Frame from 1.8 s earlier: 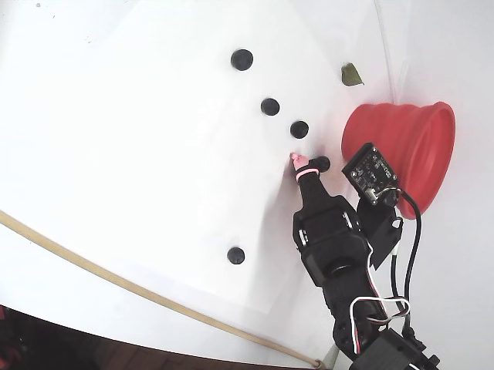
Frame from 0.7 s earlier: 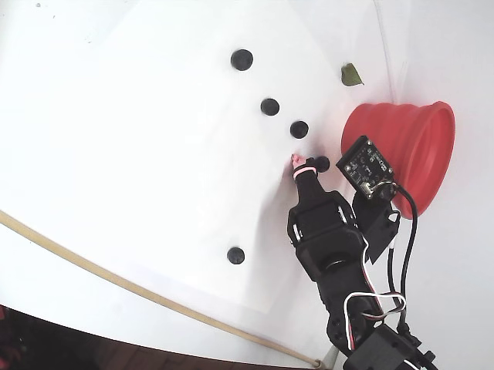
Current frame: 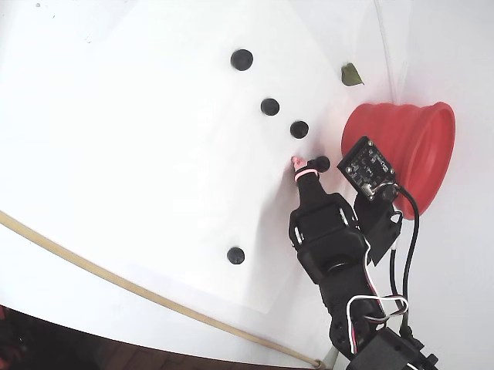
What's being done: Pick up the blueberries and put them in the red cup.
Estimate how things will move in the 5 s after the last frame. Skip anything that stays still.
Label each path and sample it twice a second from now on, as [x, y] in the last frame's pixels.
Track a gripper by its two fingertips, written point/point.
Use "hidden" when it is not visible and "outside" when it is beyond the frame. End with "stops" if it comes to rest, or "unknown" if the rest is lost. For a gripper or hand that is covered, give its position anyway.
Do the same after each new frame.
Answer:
blueberry: hidden hidden hidden hidden hidden hidden hidden [417, 189] [450, 184] hidden hidden
black gripper with pink tips: [298, 161]/[305, 180] [308, 164]/[315, 183] [317, 167]/[324, 187] [327, 170]/[334, 190] [345, 174]/[352, 195] [368, 176]/[375, 198] [387, 177]/[393, 199] [414, 172]/[419, 197] [447, 165]/[450, 194] [440, 165]/[444, 198] [432, 184]/[437, 218]

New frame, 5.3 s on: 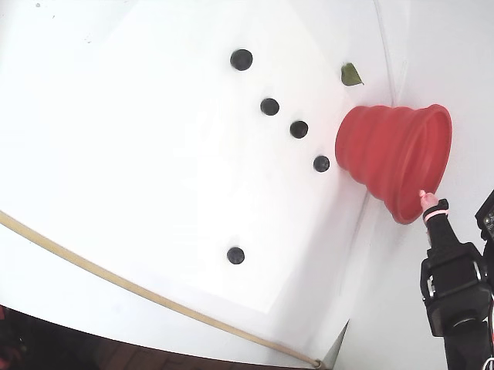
black gripper with pink tips: [427, 196]/[432, 230] [393, 218]/[399, 253] [370, 215]/[377, 249] [347, 213]/[356, 244] [332, 197]/[342, 227] [326, 184]/[335, 214] [321, 172]/[330, 201] [320, 161]/[330, 190] [325, 154]/[334, 183] [326, 149]/[337, 178] [318, 141]/[331, 170]

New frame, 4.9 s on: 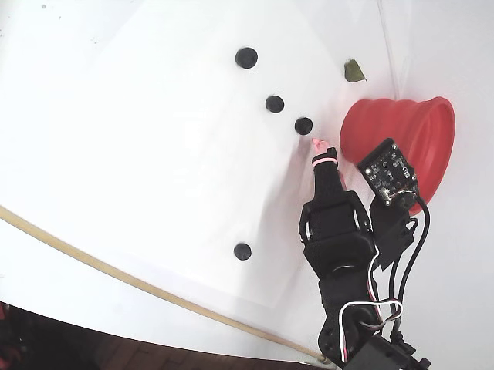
black gripper with pink tips: [320, 143]/[332, 173] [310, 133]/[326, 161] [310, 124]/[328, 153] [304, 118]/[324, 146] [298, 111]/[319, 140] [294, 109]/[315, 136] [295, 109]/[313, 134] [296, 111]/[313, 134] [294, 115]/[309, 136] [291, 114]/[309, 135] [310, 116]/[326, 137]

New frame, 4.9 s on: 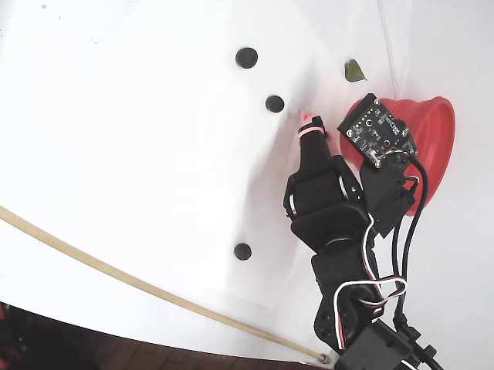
black gripper with pink tips: [306, 116]/[322, 136] [326, 117]/[342, 140] [349, 125]/[363, 147] [369, 133]/[382, 155] [388, 142]/[399, 164] [408, 154]/[416, 176] [439, 156]/[445, 179] [438, 157]/[443, 179] [435, 159]/[440, 183] [434, 157]/[440, 185] [430, 152]/[439, 184]

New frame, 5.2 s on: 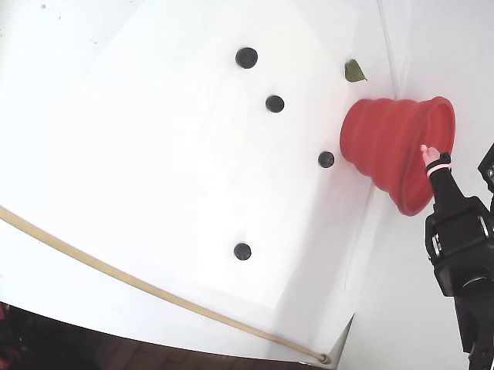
black gripper with pink tips: [428, 150]/[438, 184] [394, 151]/[409, 185] [370, 142]/[391, 175] [328, 140]/[358, 166] [283, 144]/[317, 164] [270, 133]/[303, 153] [270, 114]/[301, 135] [269, 97]/[298, 121] [269, 87]/[298, 112] [263, 93]/[292, 115] [263, 97]/[288, 117]

